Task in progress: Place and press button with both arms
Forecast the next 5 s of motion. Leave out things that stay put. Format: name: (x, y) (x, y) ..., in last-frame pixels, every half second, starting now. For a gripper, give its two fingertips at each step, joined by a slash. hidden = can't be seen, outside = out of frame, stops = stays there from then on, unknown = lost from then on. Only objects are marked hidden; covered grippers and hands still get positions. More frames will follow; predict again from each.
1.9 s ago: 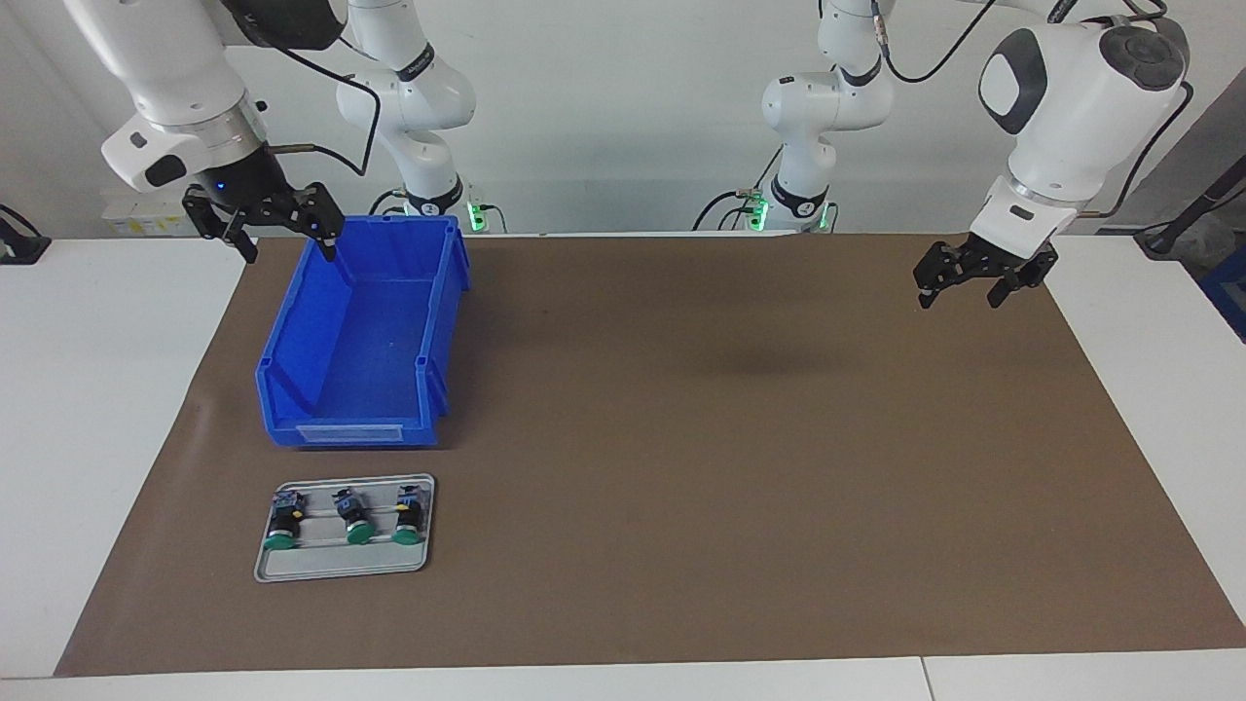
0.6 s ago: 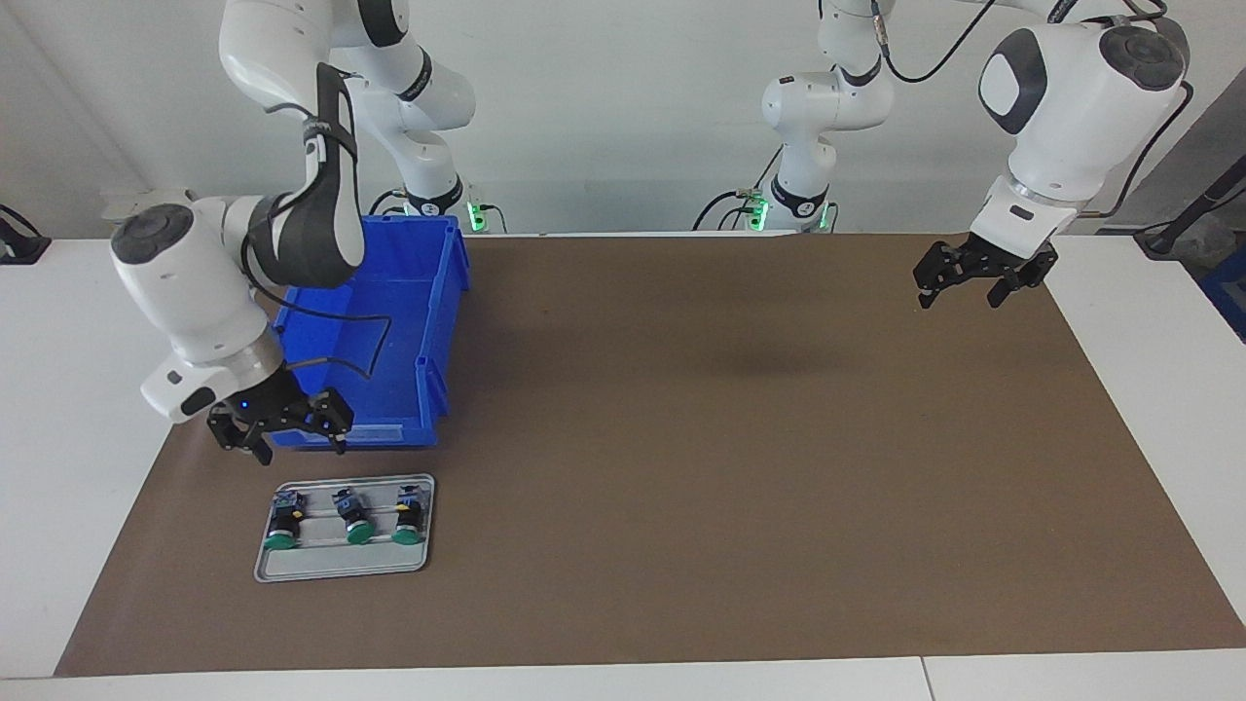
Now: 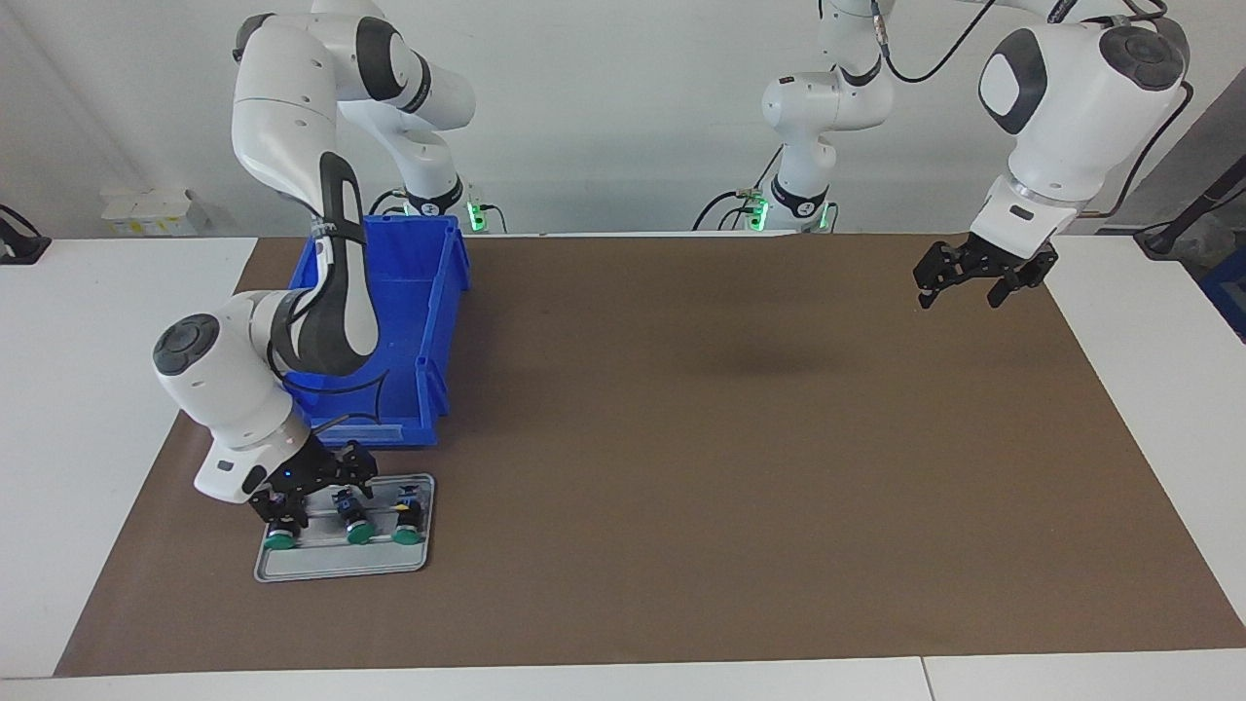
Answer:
green push button: (352, 516) (352, 516) (354, 516) (333, 522) (413, 482) (495, 441) (617, 381) (664, 372) (696, 374) (714, 378) (716, 384)
robot's right gripper: (307, 522)/(367, 496) (318, 528)/(369, 501) (334, 525)/(367, 508) (330, 520)/(351, 516) (337, 484)/(351, 494) (491, 437)/(496, 454) (633, 371)/(634, 388) (699, 366)/(703, 380) (725, 365)/(728, 379) (721, 376)/(723, 389) (721, 373)/(726, 392)

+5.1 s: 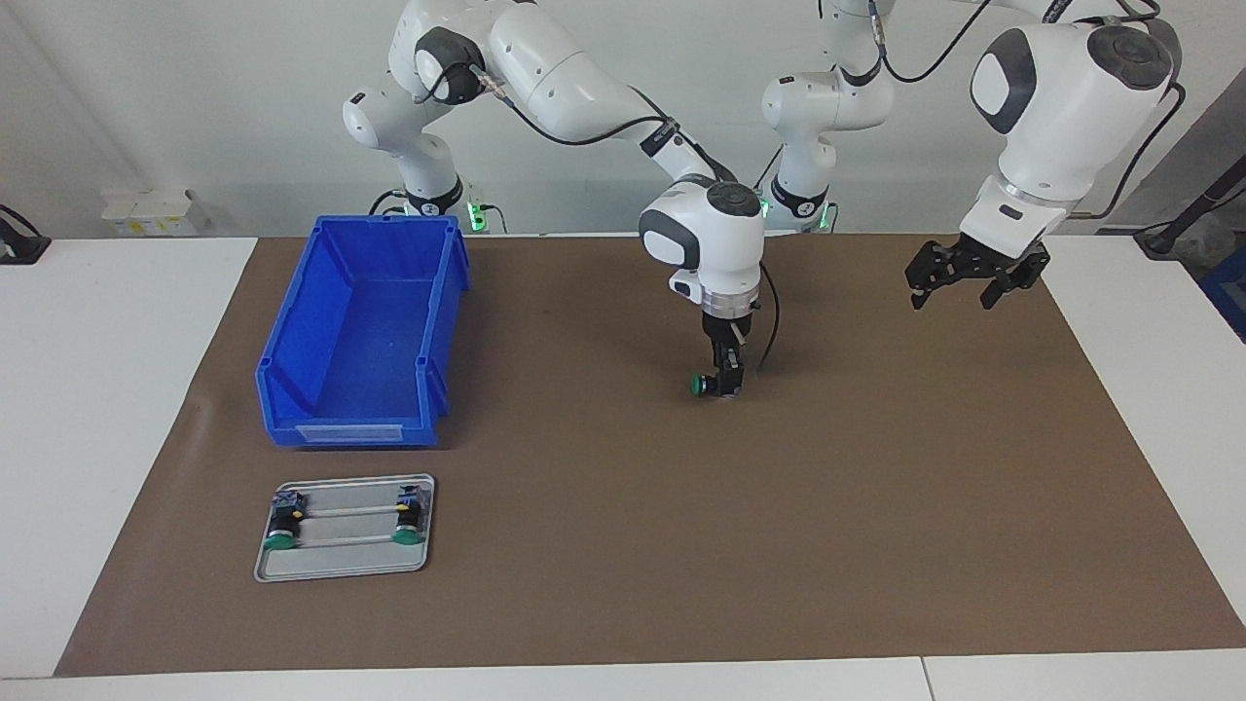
robot's left gripper: (921, 303)/(986, 302) (889, 313)/(957, 319) (828, 319)/(886, 351) (748, 333)/(785, 374) (725, 351)/(752, 392) (707, 354)/(731, 396) (694, 353)/(714, 395) (691, 358)/(710, 399) (690, 363)/(706, 398) (694, 376)/(701, 391) (697, 383)/(700, 389)
robot's right gripper: (721, 369)/(728, 393) (677, 360)/(696, 398) (528, 374)/(567, 410) (348, 352)/(405, 378) (277, 263)/(353, 270) (272, 262)/(346, 264) (263, 263)/(337, 262) (249, 264)/(323, 263) (264, 261)/(336, 262) stops

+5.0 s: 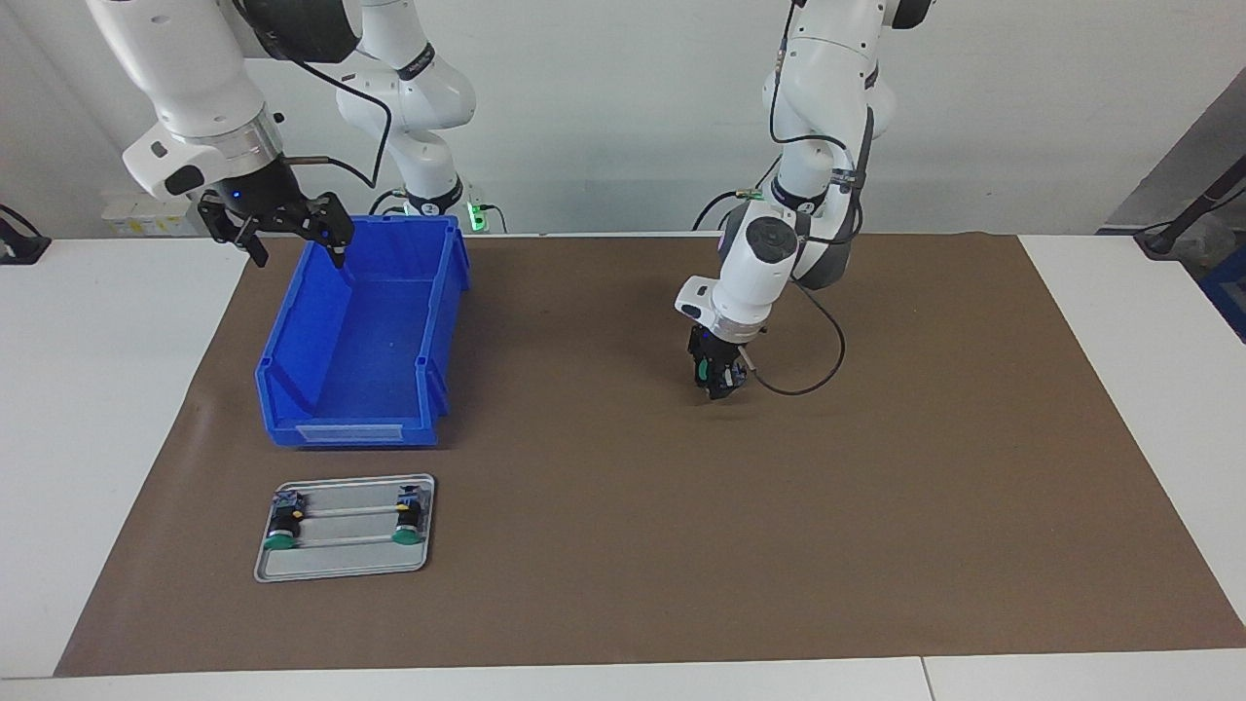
green push button: (722, 374) (727, 377) (732, 382) (746, 388) (749, 389) (758, 388) (749, 384) (734, 378) (729, 369) stops
robot's left gripper: (697, 383)/(700, 389) (700, 387)/(702, 393) (708, 394)/(711, 398) (724, 400)/(726, 405) (726, 403)/(729, 407) (737, 398)/(740, 403) (724, 394)/(726, 399) (703, 383)/(705, 389) (702, 372)/(704, 377) (699, 365)/(701, 371) (698, 359)/(700, 365)

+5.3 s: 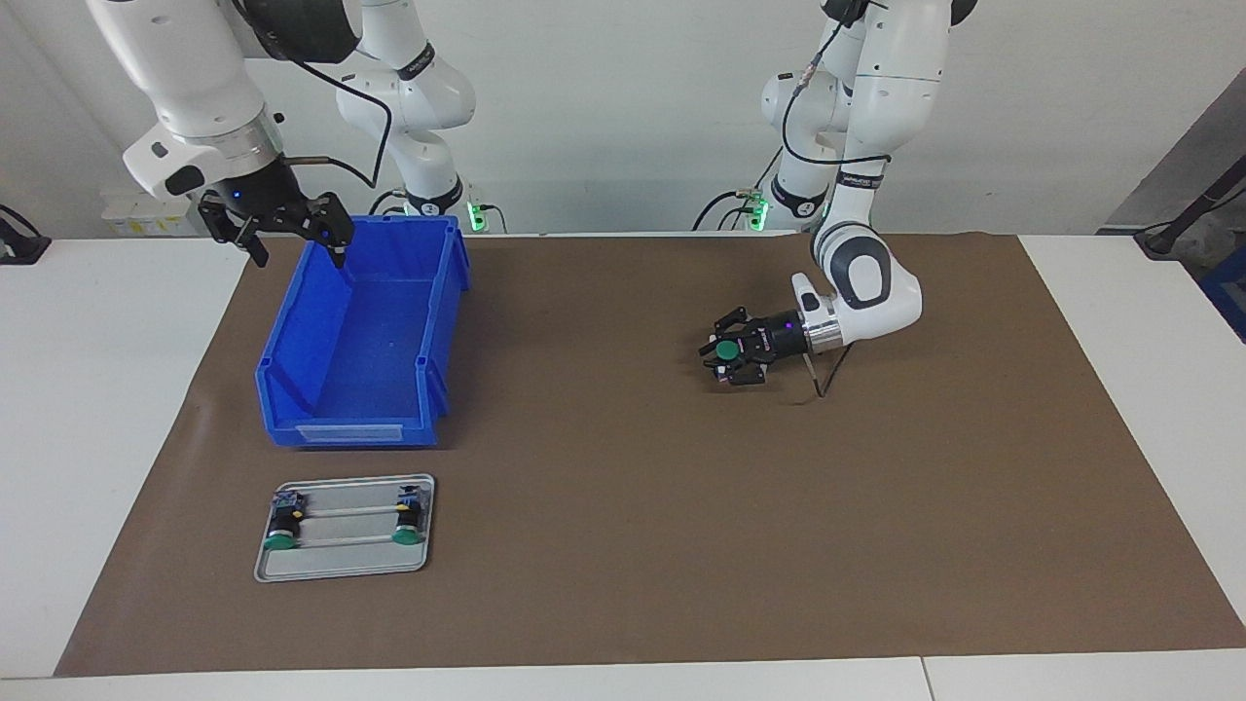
robot's left gripper: (699, 355)/(702, 367) (707, 346)/(716, 377) (705, 341)/(714, 373) (703, 335)/(710, 366) (705, 325)/(714, 368) (705, 324)/(716, 369) (719, 326)/(731, 371) (767, 326)/(781, 370) (814, 345)/(838, 393) (856, 347)/(886, 400) (806, 325)/(857, 362)

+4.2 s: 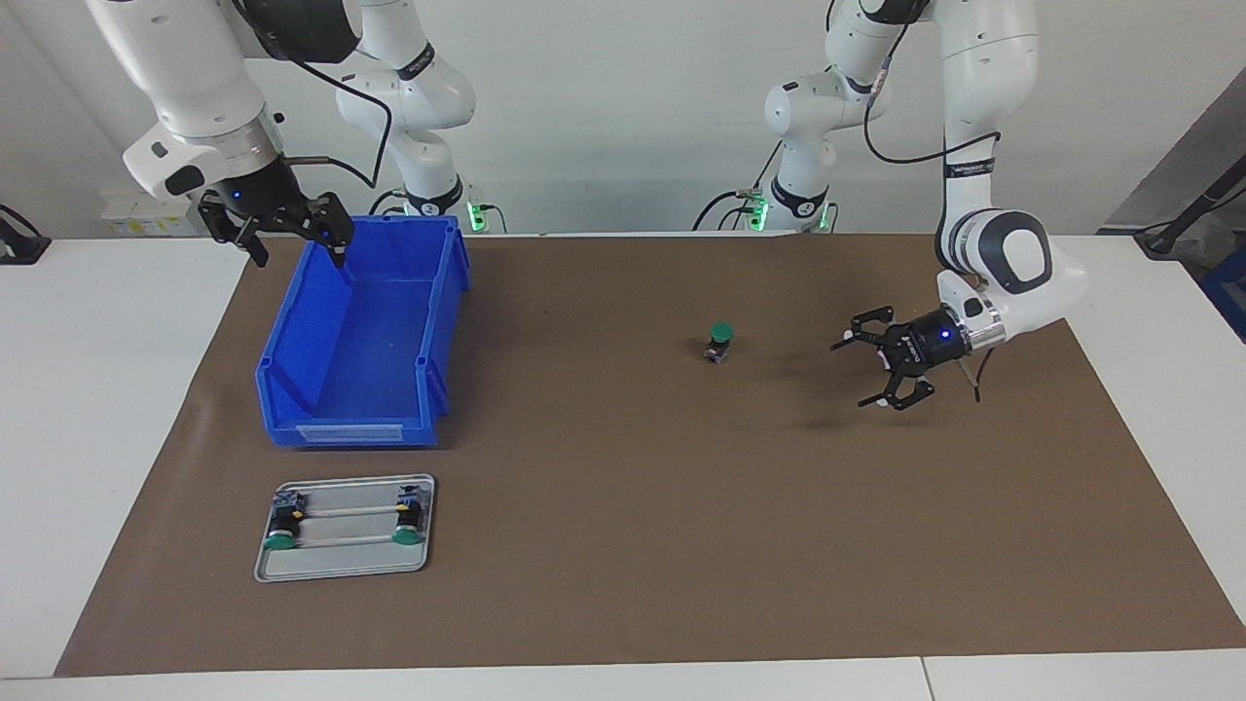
robot's left gripper: (835, 352)/(861, 403) (842, 334)/(881, 384) (760, 321)/(817, 346) (737, 332)/(762, 336) (732, 341)/(742, 342) (719, 329)/(730, 331) (718, 328)/(728, 330) (717, 329)/(726, 331) (717, 331)/(727, 332) (716, 330)/(727, 332) (735, 332)/(750, 334)

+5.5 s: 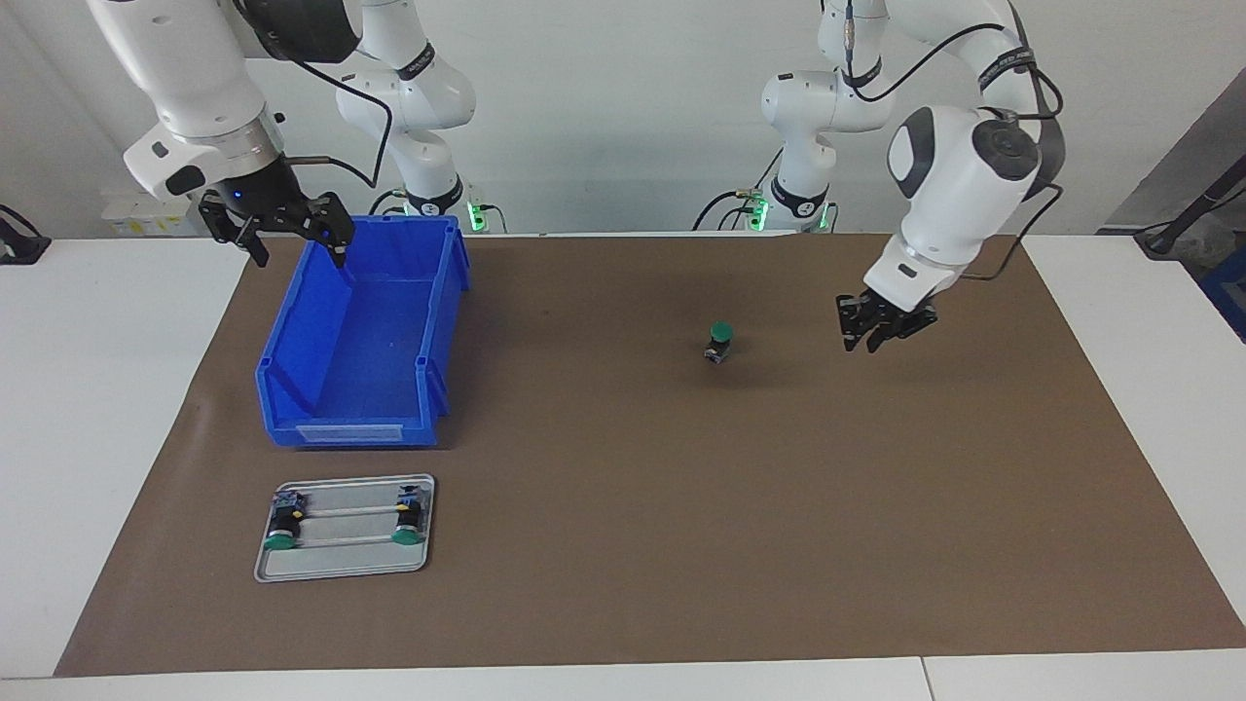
green push button: (718, 343) (718, 343) (718, 343) (718, 343) (718, 343) (718, 343) (639, 335) (543, 325) (447, 315) (400, 340) (364, 372)
robot's left gripper: (850, 346)/(871, 347) (924, 313)/(960, 314) (940, 299)/(985, 300) (914, 311)/(981, 314) (917, 323)/(987, 328) (911, 318)/(979, 325) (913, 318)/(981, 324) (916, 316)/(984, 322) (936, 313)/(1004, 316) stops
robot's right gripper: (267, 261)/(339, 262) (389, 272)/(458, 274) (565, 284)/(620, 299) (663, 310)/(710, 330) (689, 327)/(735, 345) (695, 337)/(737, 353) (706, 346)/(723, 352) (670, 337)/(689, 343) (476, 319)/(500, 324) (309, 353)/(331, 355) (353, 379)/(373, 381)

